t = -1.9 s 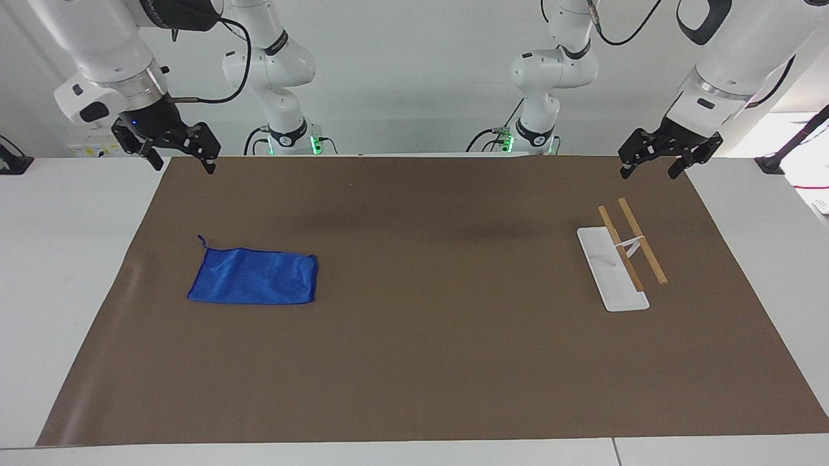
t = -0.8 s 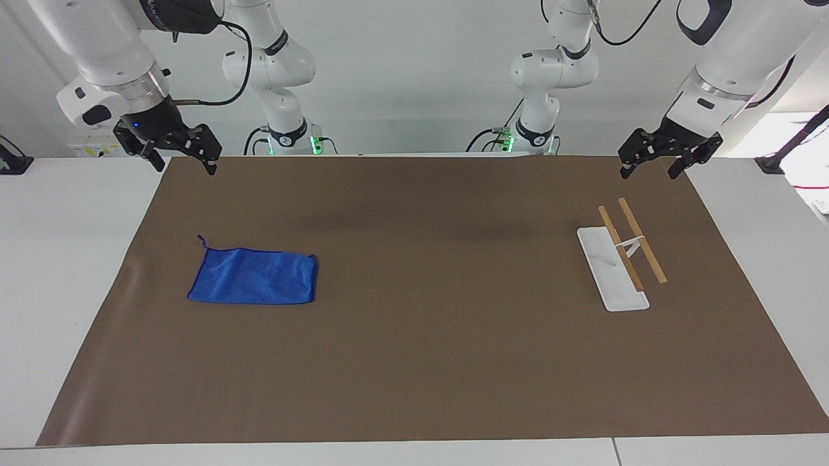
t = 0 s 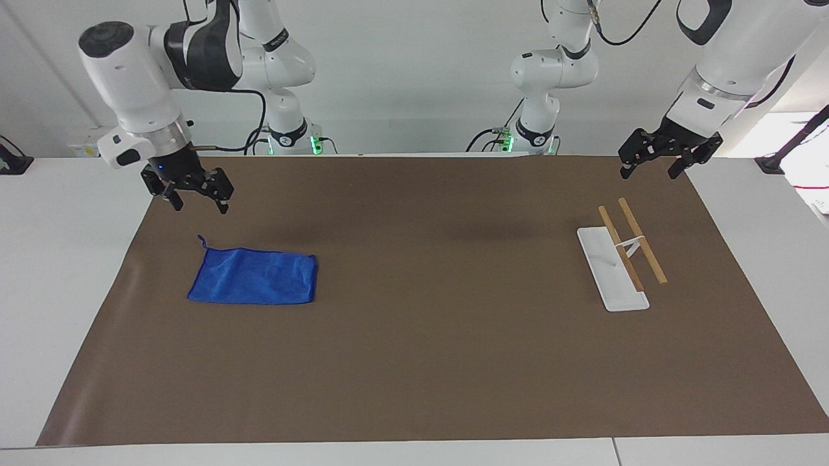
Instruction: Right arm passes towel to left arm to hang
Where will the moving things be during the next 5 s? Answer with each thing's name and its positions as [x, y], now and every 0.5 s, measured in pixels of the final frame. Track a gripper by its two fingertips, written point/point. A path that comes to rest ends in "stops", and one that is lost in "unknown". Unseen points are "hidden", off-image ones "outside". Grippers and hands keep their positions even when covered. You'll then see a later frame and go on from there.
blue towel: [254, 276] [254, 276] [254, 276] [254, 278] [270, 278] [277, 276] [309, 263] [392, 253] [460, 251] [467, 250] [476, 245]
robot's left gripper: [626, 175]/[670, 175] [626, 175]/[670, 175] [626, 175]/[670, 175] [626, 175]/[670, 175] [626, 175]/[670, 175] [626, 175]/[670, 175] [626, 175]/[670, 175] [626, 175]/[670, 175] [626, 175]/[670, 175] [627, 172]/[671, 171] [585, 184]/[618, 176]
robot's right gripper: [185, 210]/[226, 213] [215, 250]/[252, 251] [213, 270]/[249, 268] [224, 277]/[251, 275] [244, 274]/[245, 274] [250, 262]/[251, 262] [283, 248]/[285, 248] [389, 239]/[390, 239] [449, 237]/[449, 237] [466, 233]/[466, 234] [476, 227]/[476, 227]

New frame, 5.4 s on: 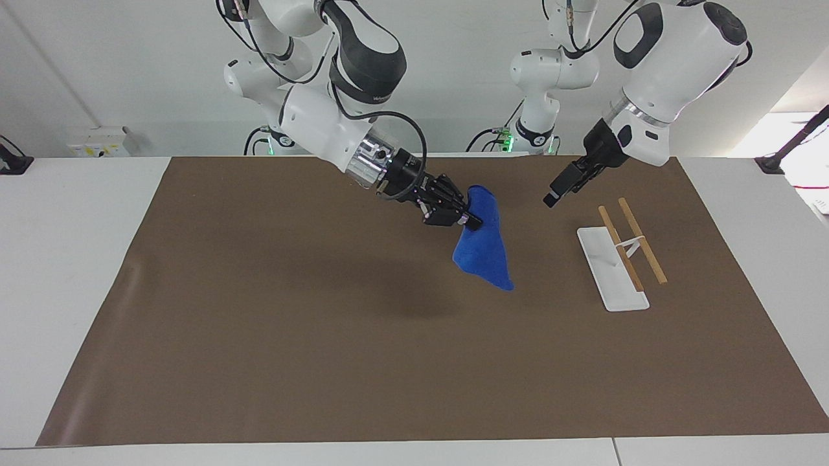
blue towel: [483, 242] [488, 238] [493, 236] [500, 233] [505, 232] [510, 234] [524, 239] [554, 249] [586, 258] [620, 256] [650, 255]
robot's left gripper: [550, 203]/[572, 190] [541, 206]/[549, 187] [543, 233]/[519, 204] [512, 229]/[484, 201] [521, 232]/[511, 223] [540, 233]/[539, 233] [564, 236]/[563, 235] [586, 239]/[585, 239] [613, 242]/[613, 241] [657, 237]/[656, 236] [690, 235]/[689, 234]
robot's right gripper: [480, 225]/[480, 226] [490, 220]/[489, 221] [491, 219]/[491, 220] [503, 210]/[503, 211] [503, 210]/[502, 211] [503, 210]/[503, 212] [505, 208]/[503, 215] [446, 241]/[460, 250] [337, 271]/[370, 276] [248, 255]/[288, 259] [171, 194]/[218, 201]

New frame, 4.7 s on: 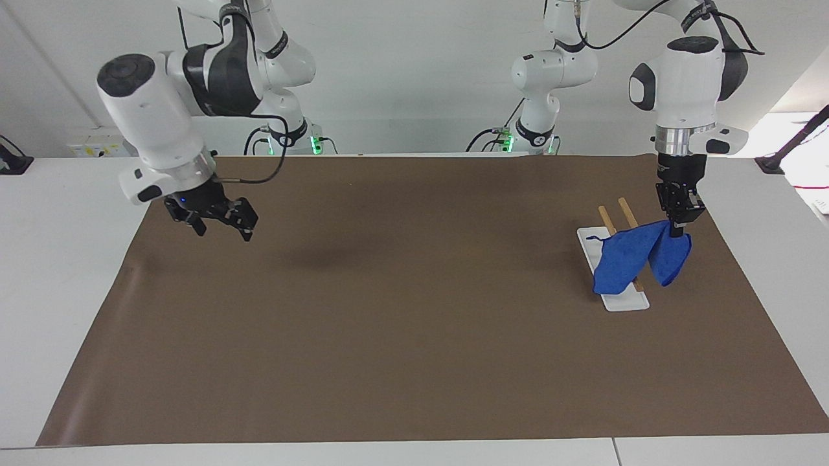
blue towel: [640, 255] [659, 255] [663, 255] [652, 256] [642, 257] [630, 263] stops
robot's left gripper: [677, 236]/[676, 235] [706, 234]/[705, 233] [716, 234]/[715, 234] [699, 233]/[699, 232] [697, 227]/[687, 220] [717, 229]/[690, 207] [661, 245]/[659, 222] [645, 226]/[668, 210] [639, 195]/[678, 187] [633, 167]/[676, 168] [631, 168]/[675, 168]
robot's right gripper: [204, 232]/[247, 237] [166, 175]/[214, 181] [166, 158]/[215, 165] [176, 160]/[224, 165] [177, 161]/[224, 165] [176, 169]/[223, 175] stops

